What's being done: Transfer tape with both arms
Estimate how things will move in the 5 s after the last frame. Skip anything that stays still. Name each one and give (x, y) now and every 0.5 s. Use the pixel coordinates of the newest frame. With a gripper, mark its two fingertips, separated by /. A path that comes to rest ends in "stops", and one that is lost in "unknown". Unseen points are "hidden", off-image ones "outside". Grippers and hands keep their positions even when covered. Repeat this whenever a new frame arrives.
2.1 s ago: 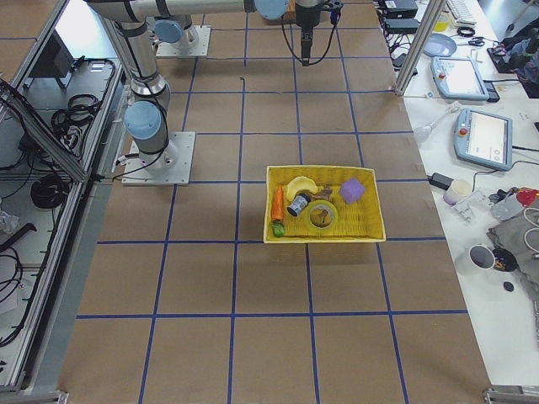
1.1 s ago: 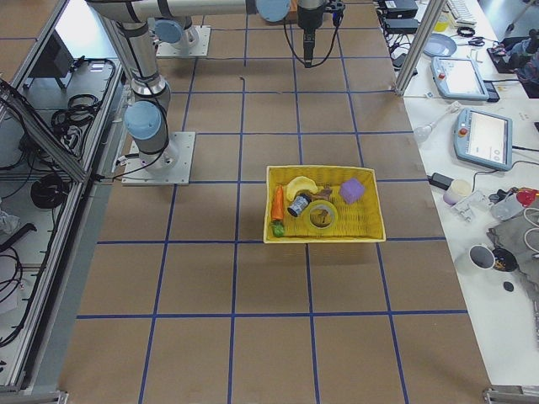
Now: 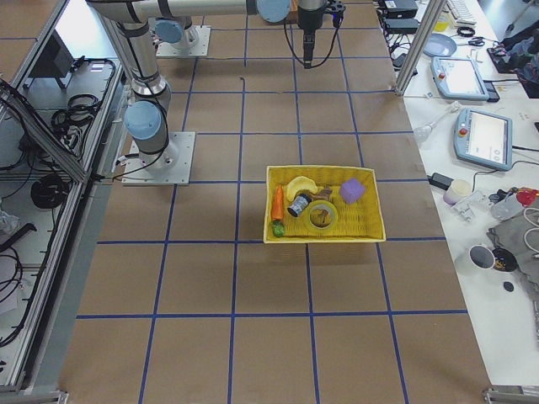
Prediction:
yellow tape roll: (321, 215) (321, 215) (321, 215) (321, 215) (321, 215) (327, 198) (334, 174) (341, 151) (336, 116) (331, 89) (329, 90)
robot's right gripper: (309, 52)/(308, 68) (310, 53)/(308, 69) (318, 85)/(319, 104) (323, 153)/(329, 176) (318, 185)/(325, 209) (312, 199)/(319, 215) (318, 201)/(320, 207) (335, 141)/(337, 146) (334, 86)/(336, 90) (327, 79)/(328, 82) (327, 74)/(329, 82)

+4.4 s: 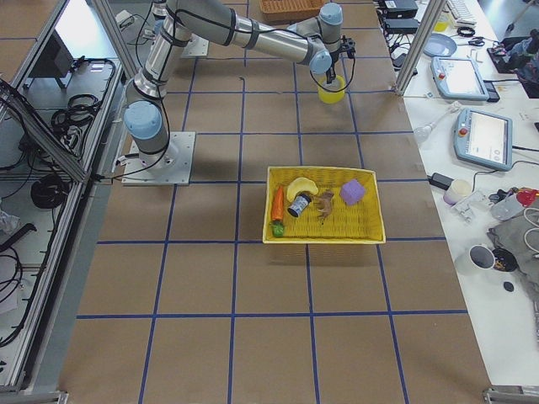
robot's left gripper: outside outside outside (312, 16)/(313, 26) (327, 52)/(328, 63) (330, 69)/(332, 81) (329, 80)/(330, 86) (331, 70)/(332, 73) (328, 26)/(328, 29) outside outside
robot's right gripper: (328, 78)/(329, 82) (326, 78)/(327, 83) (336, 63)/(339, 79) (330, 64)/(329, 82) (314, 63)/(313, 80) (311, 63)/(310, 80) stops

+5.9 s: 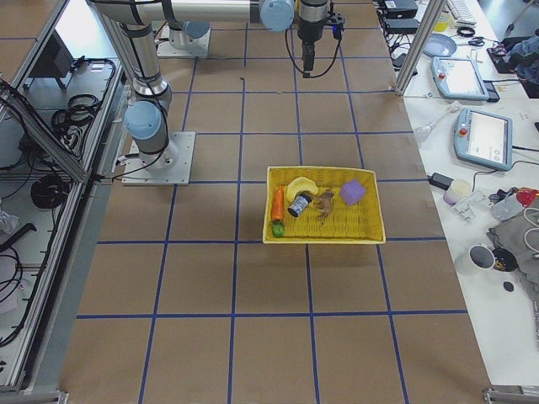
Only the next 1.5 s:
robot's left gripper: outside outside outside outside/(292, 0)

